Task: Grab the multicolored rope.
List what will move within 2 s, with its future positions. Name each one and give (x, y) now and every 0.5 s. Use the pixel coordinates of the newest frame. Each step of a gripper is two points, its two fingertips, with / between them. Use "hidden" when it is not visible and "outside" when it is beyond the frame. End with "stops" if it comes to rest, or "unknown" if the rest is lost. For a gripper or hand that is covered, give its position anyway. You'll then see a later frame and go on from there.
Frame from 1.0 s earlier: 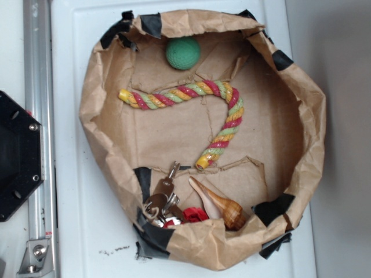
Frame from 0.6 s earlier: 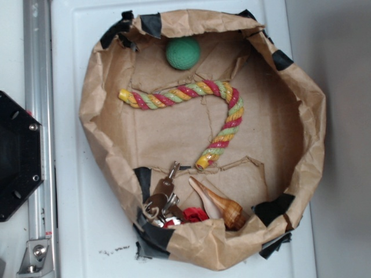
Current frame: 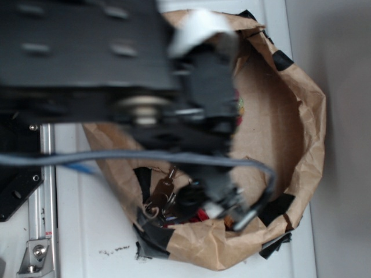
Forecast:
multicolored twisted rope: (197, 109) (197, 109) (194, 108) (189, 107) (208, 92)
black robot gripper: (165, 153)/(210, 204) (187, 112)/(233, 145) (209, 119)/(231, 133) (205, 116)/(224, 130) (210, 74)/(228, 92)

